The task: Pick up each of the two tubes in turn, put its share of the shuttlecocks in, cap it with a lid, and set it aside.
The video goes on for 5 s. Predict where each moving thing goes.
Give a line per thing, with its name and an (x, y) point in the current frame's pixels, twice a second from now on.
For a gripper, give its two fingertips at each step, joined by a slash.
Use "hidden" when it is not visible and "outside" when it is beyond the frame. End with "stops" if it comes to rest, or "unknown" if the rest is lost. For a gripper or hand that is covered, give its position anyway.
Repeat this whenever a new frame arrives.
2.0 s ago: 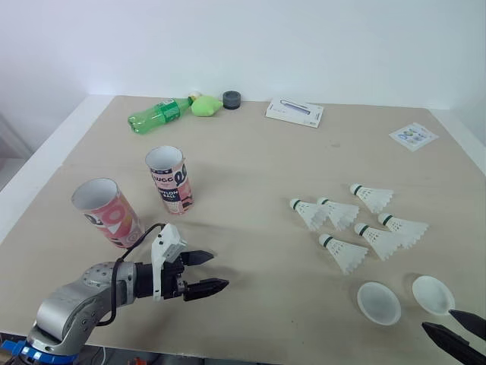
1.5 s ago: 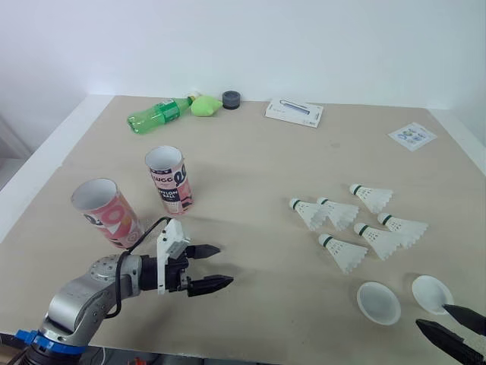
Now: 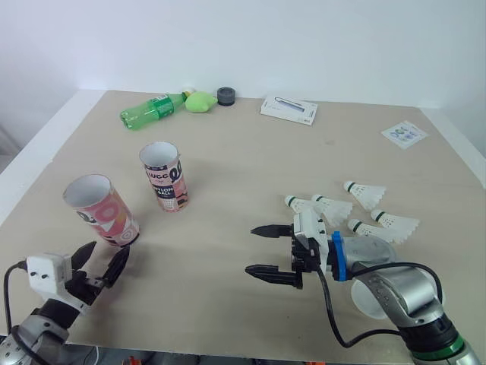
pink tube with large letter pattern: (104, 212) (106, 210) (105, 210) (109, 212) (122, 219) (174, 243) (222, 225) (243, 217) (244, 230) stops
white shuttlecock with green band: hidden hidden hidden hidden hidden (346, 250) (344, 249) (347, 249) (342, 249) (342, 248) (338, 243)
white shuttlecock with green band: (373, 236) (373, 236) (373, 236) (373, 236) (373, 236) hidden (379, 236) (383, 240) (377, 236) stops
left gripper: (96, 241)/(129, 246) (97, 218)/(132, 223) (97, 210)/(132, 215) (101, 213)/(135, 219) (116, 219)/(144, 230) (175, 237)/(179, 268) (219, 217)/(222, 252) (240, 211)/(245, 244) (241, 224)/(241, 257) stops
right gripper: (251, 231)/(245, 269) (256, 228)/(249, 265) (257, 228)/(250, 265) (259, 227)/(251, 264) (266, 224)/(258, 262) (296, 214)/(290, 250) (330, 214)/(319, 248) (351, 227)/(336, 257) (364, 258)/(349, 287) (355, 253)/(337, 277) (342, 253)/(330, 263)

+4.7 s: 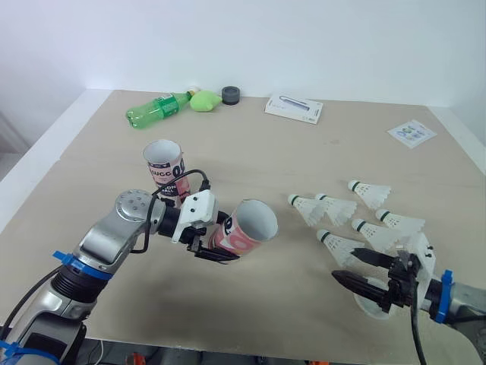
white shuttlecock with green band: (342, 247) (335, 241) (333, 242) (304, 193) (282, 202) hidden hidden hidden hidden hidden hidden
white shuttlecock with green band: (308, 209) (308, 209) (308, 209) (311, 208) (312, 207) (310, 207) (309, 207) (305, 206) (293, 205) (314, 186) (277, 209)
right gripper: (351, 252)/(332, 273) (336, 253)/(329, 256) (341, 254)/(337, 256) (318, 207)/(314, 211) (301, 214)/(296, 221) (311, 217)/(301, 229) (317, 216)/(302, 231) (310, 209)/(293, 215) (304, 213)/(300, 216) (329, 199)/(325, 202) (294, 221)/(291, 224)

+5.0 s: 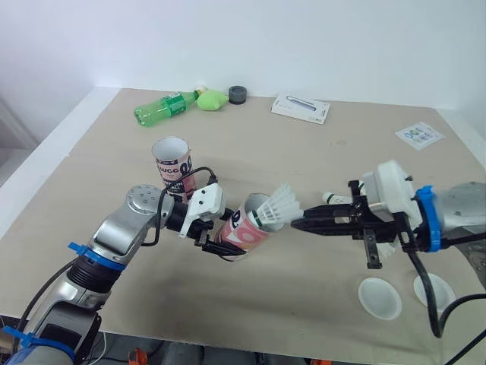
pink tube with large letter pattern: (250, 227) (254, 227) (266, 229) (268, 230) (266, 230) (264, 229) (258, 232) (258, 235) (261, 236) (263, 235) (267, 236)
white shuttlecock with green band: (277, 209) (260, 221) hidden hidden hidden hidden hidden hidden hidden hidden hidden
white shuttlecock with green band: (382, 237) (387, 240) (394, 242) (397, 244) (395, 243) (391, 240) (397, 246) (370, 215) (323, 202) (290, 214) (280, 226)
round white plastic lid: (380, 299) (384, 303) (391, 305) (394, 308) (392, 307) (390, 305) stops
left gripper: (247, 220)/(246, 252) (251, 221)/(249, 253) (261, 222)/(260, 254) (264, 223)/(262, 256) (262, 223)/(260, 256) (260, 222)/(258, 255) (254, 225)/(251, 259) (255, 229)/(252, 262) (257, 230)/(255, 262) (259, 229)/(257, 262) (263, 229)/(260, 263)
right gripper: (294, 221)/(291, 224) (352, 204)/(342, 232) (411, 256)/(394, 272) (412, 259)/(394, 270) (403, 254)/(390, 261) (396, 250)/(389, 253) (399, 256)/(395, 259) (374, 228)/(371, 231) (331, 217)/(328, 221) (307, 210)/(308, 232) (312, 198)/(317, 235)

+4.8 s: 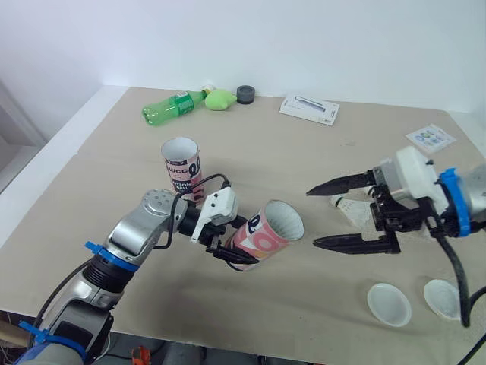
pink tube with large letter pattern: (265, 235) (269, 237) (272, 236) (272, 234) (272, 234) (273, 233) (283, 225) (291, 226) (289, 231) (283, 239) (283, 244)
white shuttlecock with green band: (278, 226) (283, 227) (286, 227) (283, 227) (283, 227) (283, 227) (290, 214) (295, 216) (293, 223) (285, 230) (285, 237)
left gripper: (261, 228)/(259, 262) (265, 231)/(263, 265) (268, 229)/(266, 262) (268, 227)/(265, 261) (268, 227)/(265, 260) (269, 226)/(266, 259) (281, 218)/(281, 253) (290, 220)/(292, 254) (289, 225)/(291, 258) (283, 231)/(286, 265) (282, 236)/(286, 272)
right gripper: (306, 194)/(313, 243) (322, 205)/(324, 224) (295, 222)/(297, 227) (276, 227)/(279, 232) (276, 222)/(279, 227) (279, 218)/(282, 224) (329, 200)/(329, 206) (370, 209)/(369, 214) (407, 243)/(403, 250) (435, 272)/(423, 296) (390, 263)/(385, 287)

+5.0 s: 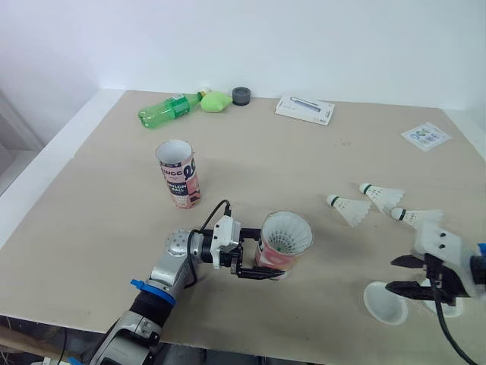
pink tube with large letter pattern: (283, 244) (285, 243) (286, 243) (291, 237) (298, 237) stops
white shuttlecock with green band: (285, 237) (288, 237) (289, 236) (295, 229) (301, 229) (299, 230) hidden hidden hidden hidden hidden
round white plastic lid: (385, 303) (384, 300) (384, 299) (360, 233) (320, 212) (314, 216) (304, 223) stops
left gripper: (282, 236)/(286, 272) (284, 235)/(286, 271) (286, 233)/(287, 270) (291, 230)/(292, 264) (298, 229)/(301, 263) (296, 229)/(298, 264) stops
right gripper: (390, 263)/(385, 287) (384, 273)/(380, 292) (382, 278)/(380, 283) (354, 205)/(353, 211) (305, 187)/(307, 193) (298, 197)/(301, 202) (284, 206)/(287, 211) (285, 204)/(288, 209) (288, 201)/(291, 206) (288, 194)/(292, 203) (285, 177)/(293, 195)

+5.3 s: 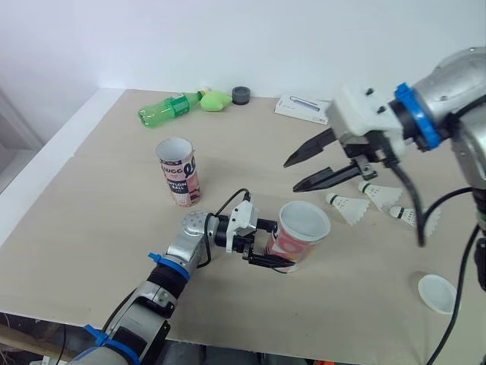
pink tube with large letter pattern: (295, 238) (295, 237) (294, 236) (293, 236) (294, 236) (294, 236) (291, 235) (290, 234) (290, 235) (288, 232) (377, 178)
round white plastic lid: (305, 221) (304, 221) (303, 221) (302, 221) (302, 221) (301, 221) (298, 220) (298, 219) (298, 219) (295, 216) (404, 154)
left gripper: (295, 229)/(295, 264) (294, 228)/(295, 263) (293, 227)/(294, 262) (293, 227)/(293, 262) (293, 228)/(293, 263) (287, 229)/(286, 265) (267, 230)/(263, 268) (223, 229)/(222, 273) (202, 238)/(206, 281) (205, 241)/(210, 283) (218, 243)/(222, 286)
right gripper: (284, 167)/(293, 190) (292, 198)/(298, 212) (298, 224)/(301, 229) (295, 226)/(298, 230) (301, 217)/(303, 223) (339, 217)/(339, 223) (350, 247)/(348, 258) (327, 249)/(318, 284) (293, 237)/(282, 268) (287, 234)/(273, 261) (364, 184)/(344, 205)

